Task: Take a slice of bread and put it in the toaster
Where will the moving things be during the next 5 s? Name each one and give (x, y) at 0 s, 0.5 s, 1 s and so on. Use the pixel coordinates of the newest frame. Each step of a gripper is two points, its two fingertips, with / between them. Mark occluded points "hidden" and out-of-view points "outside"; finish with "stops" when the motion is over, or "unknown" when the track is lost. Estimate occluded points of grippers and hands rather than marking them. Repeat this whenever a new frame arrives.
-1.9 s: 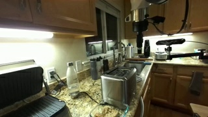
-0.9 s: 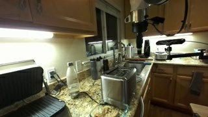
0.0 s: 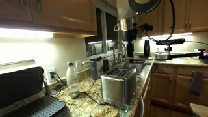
gripper: (132, 57)/(131, 63) (125, 63)/(124, 70) (116, 70)/(113, 77) (112, 77)/(107, 86) (111, 79)/(105, 89) (111, 84)/(104, 95) (109, 96)/(100, 110) (108, 101)/(98, 116) (109, 106)/outside (109, 107)/outside (109, 109)/outside

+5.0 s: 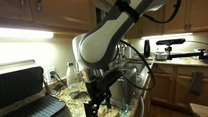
slice of brown bread: (103, 114) (103, 114) (103, 115) (103, 116) (102, 112) (101, 102) (100, 95) (102, 89) (104, 84) (105, 80) (107, 74)
gripper: (109, 109)/outside (108, 113)/outside (105, 116)/outside (104, 115)/(102, 116) (102, 107)/(100, 109) (100, 96)/(98, 97) (99, 89)/(98, 90) (100, 84)/(99, 85) (104, 79)/(102, 80) (105, 74)/(103, 75) (107, 71)/(105, 72)

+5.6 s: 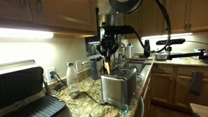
slice of brown bread: (108, 67) (114, 69) (115, 70) (118, 69) (122, 68) (123, 69) (122, 70) (122, 71) (122, 72) (122, 74) (122, 77)
gripper: (108, 61)/(106, 62) (114, 63)/(112, 64) (115, 64)/(113, 64) (117, 63)/(115, 63) (123, 61)/(121, 61) (124, 63)/(122, 63) (123, 65)/(121, 64) (123, 65)/(121, 65) (123, 67)/(121, 67) (125, 69)/(120, 68) (128, 69)/(117, 67)

